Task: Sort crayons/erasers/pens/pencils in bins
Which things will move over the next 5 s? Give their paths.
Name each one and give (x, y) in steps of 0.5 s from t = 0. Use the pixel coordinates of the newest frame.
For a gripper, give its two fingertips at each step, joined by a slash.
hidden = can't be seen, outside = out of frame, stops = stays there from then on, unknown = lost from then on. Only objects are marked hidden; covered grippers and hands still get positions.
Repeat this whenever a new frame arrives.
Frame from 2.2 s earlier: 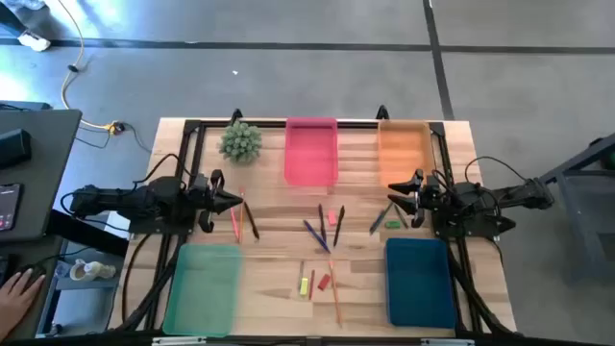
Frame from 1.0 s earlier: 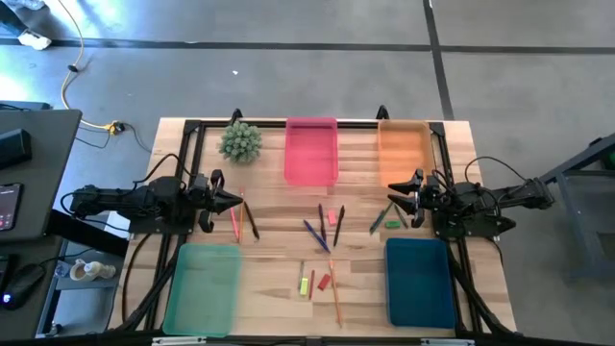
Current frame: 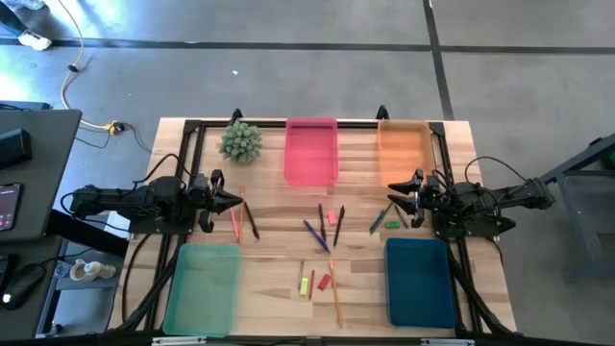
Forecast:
robot's left gripper: (243, 202)/(243, 202) (243, 201)/(243, 201) (243, 199)/(243, 199) (243, 199)/(243, 199) (245, 195)/(243, 199) (236, 179)/(234, 183) (237, 180)/(240, 185) (237, 182)/(243, 185) (237, 183)/(244, 185) (236, 188)/(243, 189) (237, 191)/(244, 192)

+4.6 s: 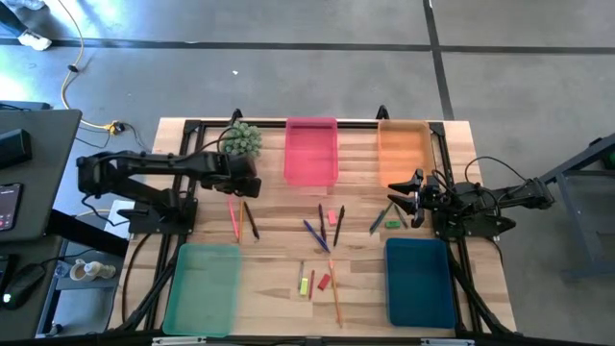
yellow pencil: (241, 217) (241, 217) (241, 217) (240, 217) (239, 216) (239, 214) (240, 210) (239, 206) (231, 201) (209, 235) (202, 266)
robot's left gripper: (235, 189)/(243, 190) (238, 191)/(246, 192) (237, 191)/(245, 192) (241, 191)/(244, 191) (243, 188)/(245, 189) (244, 185)/(247, 185) (247, 181)/(249, 181) (251, 182)/(252, 183) (240, 183)/(241, 183) (225, 209)/(227, 210) (219, 241)/(220, 241)

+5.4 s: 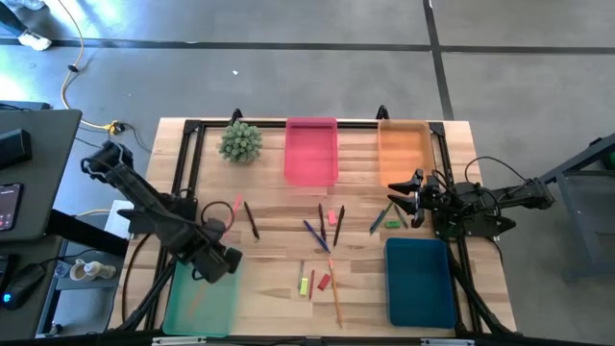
yellow pencil: (201, 288) (203, 291) (207, 292) (213, 292) stops
robot's left gripper: (219, 255)/(220, 256) (220, 258)/(221, 258) (218, 261)/(223, 263) (215, 266)/(225, 270) (250, 241)/(258, 244) (277, 230)/(284, 234) (301, 202)/(306, 208) (293, 168)/(298, 173) (281, 157)/(286, 163) (277, 162)/(280, 169) (269, 158)/(271, 166)
robot's right gripper: (387, 195)/(387, 187) (387, 195)/(387, 187) (387, 195)/(387, 187) (387, 195)/(387, 187) (387, 195)/(388, 186) (392, 188)/(391, 182) (400, 178)/(402, 172) (400, 188)/(406, 184) (397, 205)/(404, 202) (395, 208)/(403, 205) (394, 212)/(403, 208)

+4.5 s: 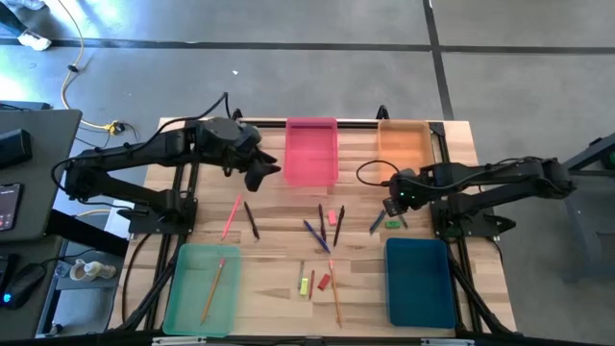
dark green crayon: (401, 216) (401, 216) (401, 216) (401, 216) (401, 216) (401, 216) (404, 217) (404, 218) (397, 216) (385, 203) (390, 174)
robot's left gripper: (277, 162)/(280, 169) (269, 158)/(271, 166) (270, 157)/(272, 165) (269, 154)/(272, 162) (269, 154)/(272, 162) (269, 154)/(272, 162) (268, 156)/(271, 163) (260, 160)/(264, 167) stops
robot's right gripper: (395, 208)/(403, 205) (394, 212)/(403, 208) (398, 214)/(406, 209) (395, 214)/(403, 209) (395, 216)/(404, 213) (401, 216)/(404, 215) (405, 216)/(405, 216) (404, 217)/(404, 217) (395, 214)/(395, 214) (383, 198)/(384, 198) (390, 168)/(390, 168)

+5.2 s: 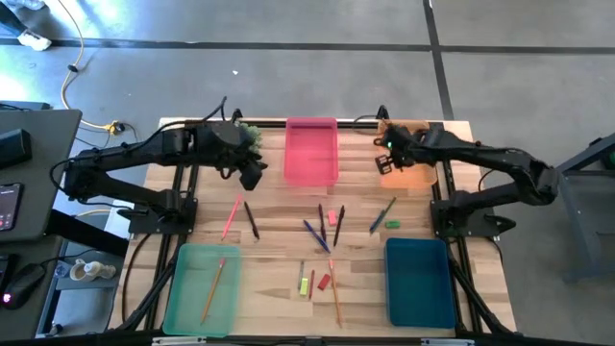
dark green crayon: (397, 161) (404, 141) (399, 150) stops
robot's left gripper: (262, 158)/(267, 165) (282, 161)/(287, 169) (288, 167)/(292, 175) (302, 180)/(303, 190) (309, 178)/(308, 193) (315, 194)/(312, 208) (316, 221)/(312, 234) (314, 225)/(310, 236) (310, 220)/(305, 231) (309, 225)/(305, 231) (303, 229)/(303, 230)
robot's right gripper: (396, 157)/(396, 157) (401, 140)/(401, 140) (398, 149)/(398, 149) (394, 149)/(400, 147) (389, 143)/(396, 142) (384, 149)/(390, 149) stops

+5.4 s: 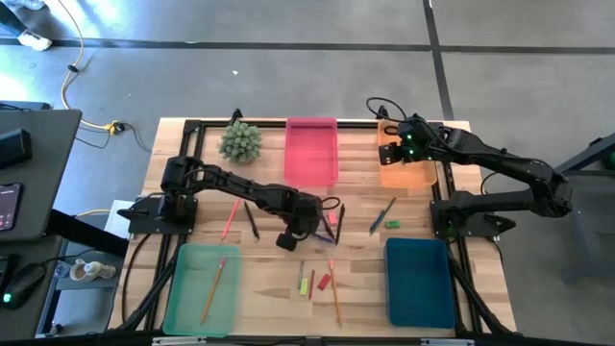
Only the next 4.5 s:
blue pen: (317, 235) (311, 235) (319, 211) (316, 150) (313, 142) (308, 147) (303, 155) (299, 153) hidden (299, 153)
robot's left gripper: (302, 232)/(301, 232) (299, 230)/(299, 231) (306, 207)/(306, 208) (304, 155)/(305, 156) (300, 149)/(301, 150) (299, 152)/(300, 153) (296, 152)/(301, 154) (308, 147)/(312, 150) (290, 162)/(294, 167) (287, 176)/(291, 181)
robot's right gripper: (385, 152)/(391, 151) (385, 152)/(392, 151) (385, 153)/(392, 151) (385, 153)/(392, 151) (388, 149)/(394, 148) (387, 152)/(393, 148) (381, 162)/(385, 157) (385, 174)/(389, 168) (397, 201)/(398, 194) (393, 210)/(393, 202)

